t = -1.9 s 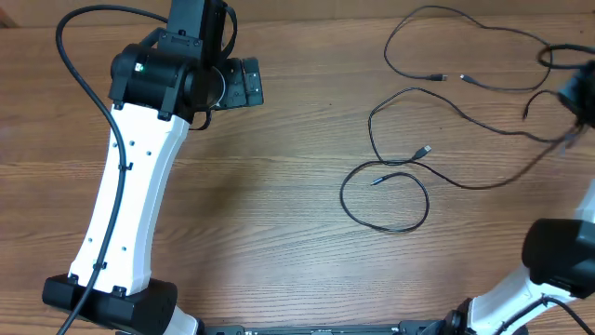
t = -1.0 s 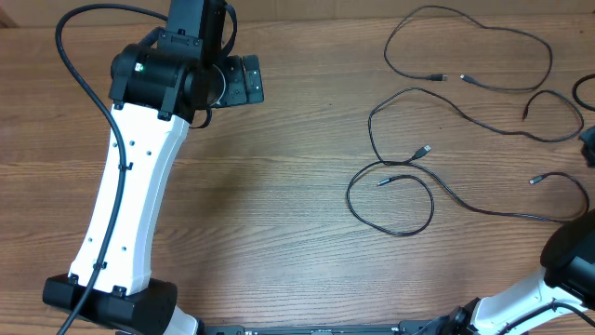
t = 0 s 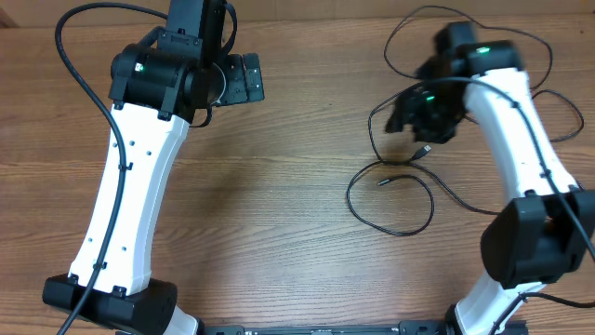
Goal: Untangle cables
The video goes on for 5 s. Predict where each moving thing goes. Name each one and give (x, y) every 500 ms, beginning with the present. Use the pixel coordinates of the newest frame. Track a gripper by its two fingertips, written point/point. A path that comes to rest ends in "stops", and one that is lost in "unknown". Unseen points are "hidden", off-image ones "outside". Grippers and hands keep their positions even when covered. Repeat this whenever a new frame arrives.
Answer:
black coiled cable with silver plugs: (457, 197) (457, 197) (457, 197) (457, 197) (464, 194) (490, 193) (504, 193) (499, 195) (495, 196) (495, 196) (496, 201)
robot's right gripper: (386, 131)/(411, 138) (348, 167)/(370, 170) (358, 176)/(372, 179) (351, 165)/(367, 169) (370, 181)/(370, 181) (403, 184)/(403, 184) (419, 176)/(419, 176) (410, 181)/(415, 184) (404, 179)/(415, 184) (390, 173)/(411, 182) (396, 194)/(396, 194)

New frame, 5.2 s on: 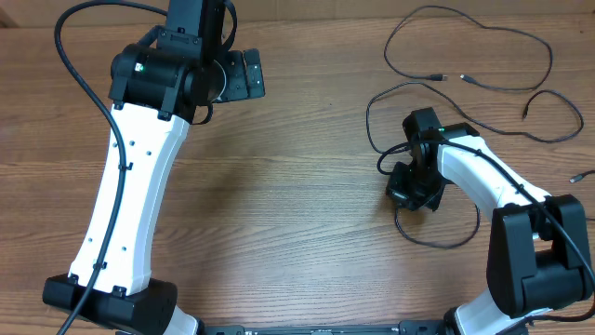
black coiled cable with silver plugs: (496, 205) (495, 209) (493, 213) (493, 213) (493, 213) (493, 213) (493, 213) (493, 213) (491, 214) (485, 213) (478, 212)
robot's left gripper: (200, 84)/(254, 76) (201, 79)/(255, 70) (200, 83)/(254, 74) (200, 82)/(254, 74) (200, 82)/(254, 74) (202, 67)/(256, 58) stops
robot's right gripper: (399, 207)/(399, 207) (383, 200)/(415, 215) (472, 116)/(505, 150) (580, 143)/(593, 180) (582, 174)/(591, 200) outside (592, 167)/outside outside (593, 180)/(593, 180) (567, 166)/(567, 166) (545, 165)/(550, 171)

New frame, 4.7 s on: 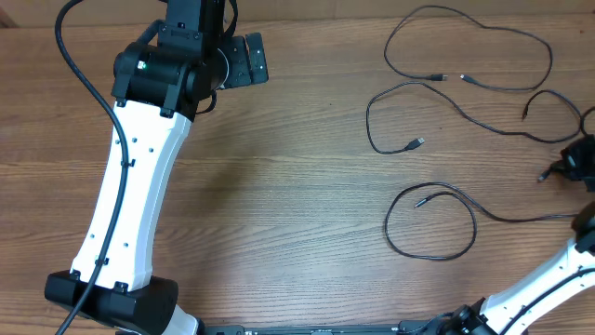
black coiled cable with silver plugs: (481, 212) (476, 212) (476, 212) (476, 212) (476, 212) (476, 212) (477, 209) (476, 204) (471, 198) (467, 195) (467, 195)
robot's left gripper: (203, 67)/(257, 58) (203, 71)/(256, 62) (203, 73)/(257, 64) (205, 78)/(258, 69) (212, 86)/(256, 83) (211, 87)/(263, 87) stops
robot's right gripper: (554, 167)/(554, 167) (547, 152)/(568, 181) (501, 122)/(536, 158) (390, 165)/(435, 181) (376, 198)/(415, 209) (379, 203)/(405, 211) (389, 202)/(390, 202) (393, 196)/(393, 196) (380, 183)/(380, 183) (382, 170)/(391, 177) (377, 167)/(389, 171)

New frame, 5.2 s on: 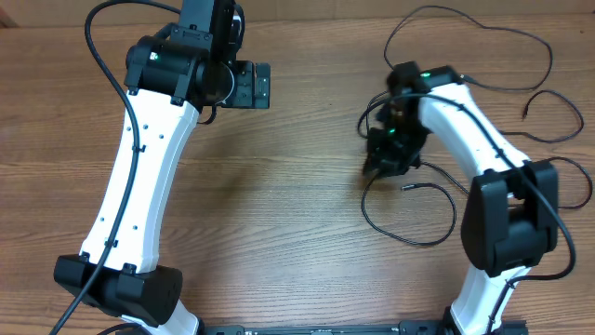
black coiled cable with silver plugs: (467, 195) (467, 195) (467, 195) (468, 195) (475, 195) (482, 196) stops
robot's right gripper: (363, 175)/(373, 177) (346, 184)/(346, 184) (352, 202)/(353, 202) (359, 203)/(359, 203) (371, 204)/(371, 204) (384, 205)/(385, 205) (362, 162)/(410, 169) (378, 140)/(428, 150) (392, 139)/(445, 150) (399, 153)/(453, 164) (429, 150)/(487, 165)

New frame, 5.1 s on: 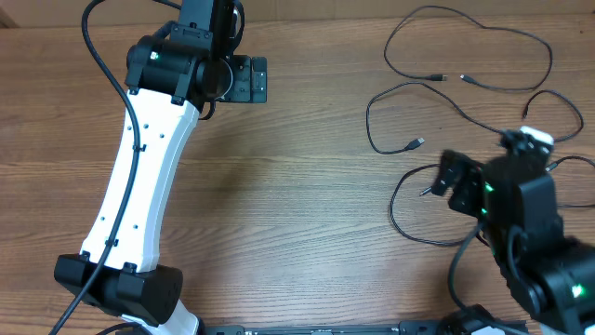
robot's right gripper: (446, 157)/(503, 174) (466, 172)/(523, 183) (450, 196)/(504, 199) (440, 192)/(491, 193) (438, 186)/(488, 187) (440, 184)/(489, 186) (446, 184)/(496, 187) (443, 185)/(496, 186) stops

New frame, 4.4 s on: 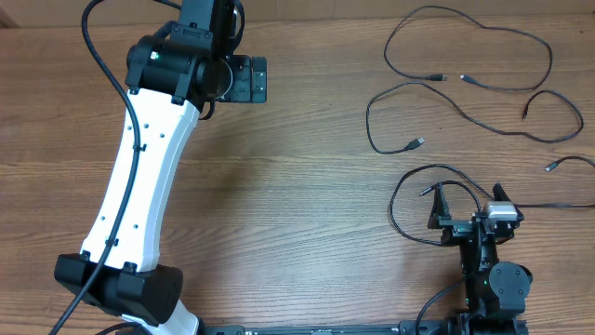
robot's left gripper: (204, 82)/(257, 83) (204, 82)/(257, 83) (204, 82)/(257, 83) (204, 82)/(257, 83) (204, 82)/(257, 83) (203, 88)/(256, 89) (207, 116)/(259, 117) (184, 111)/(239, 114) (141, 110)/(203, 107) (142, 117)/(201, 111) (142, 149)/(194, 137)

